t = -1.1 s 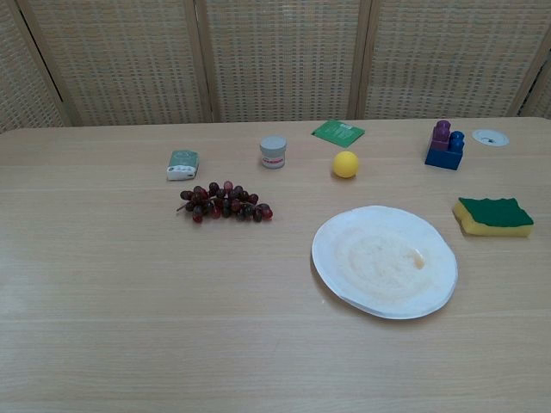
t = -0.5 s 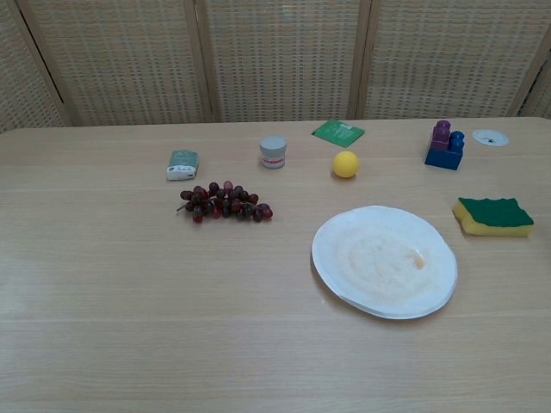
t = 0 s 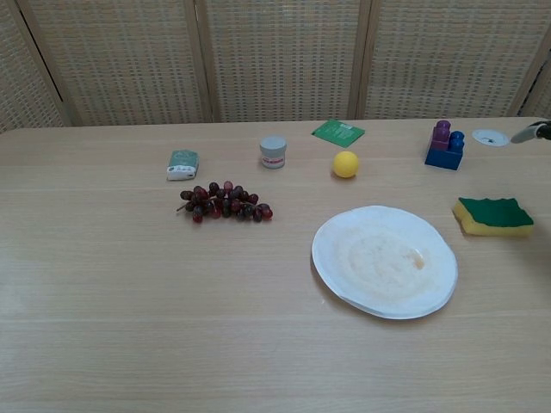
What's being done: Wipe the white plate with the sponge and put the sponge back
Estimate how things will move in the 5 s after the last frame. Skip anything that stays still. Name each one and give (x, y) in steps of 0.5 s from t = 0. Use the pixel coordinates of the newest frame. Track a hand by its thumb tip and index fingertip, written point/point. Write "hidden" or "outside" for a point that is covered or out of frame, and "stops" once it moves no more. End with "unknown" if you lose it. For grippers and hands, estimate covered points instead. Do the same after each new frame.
green and yellow sponge: (492, 217) (492, 217) (492, 217) (471, 214) (420, 204) (386, 243) (407, 254) (418, 257) (415, 245) (419, 242) (421, 247)
white plate: (385, 262) (385, 262) (385, 262) (385, 262) (385, 262) (385, 262) (388, 261) (401, 258) (400, 257) (402, 257) (406, 257)
silver robot hand: (549, 200)/(512, 140) (522, 235)/(475, 180) (497, 236)/(459, 193) (464, 226)/(441, 192) (412, 212)/(393, 179) (380, 252)/(356, 220) (399, 263)/(377, 232) (407, 265)/(388, 237) (403, 250)/(386, 226) (406, 248)/(391, 223) (407, 254)/(392, 230)

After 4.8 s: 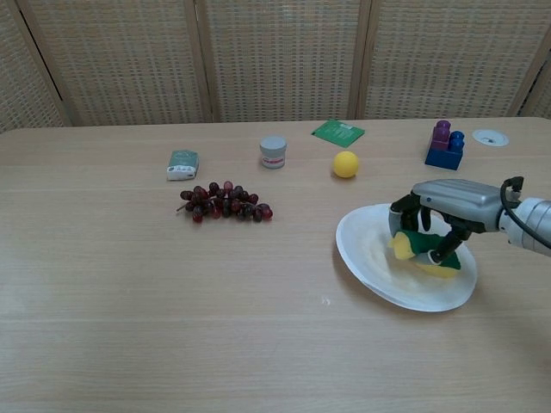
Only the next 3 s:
green and yellow sponge: (424, 253) (416, 238) (411, 257) (404, 242) (431, 180) (455, 198) (460, 206)
silver robot hand: (410, 260)/(395, 236) (403, 244)/(388, 220) (397, 264)/(382, 240) (388, 250)/(374, 228) (413, 188)/(401, 167) (443, 206)/(414, 157) (467, 194)/(435, 112)

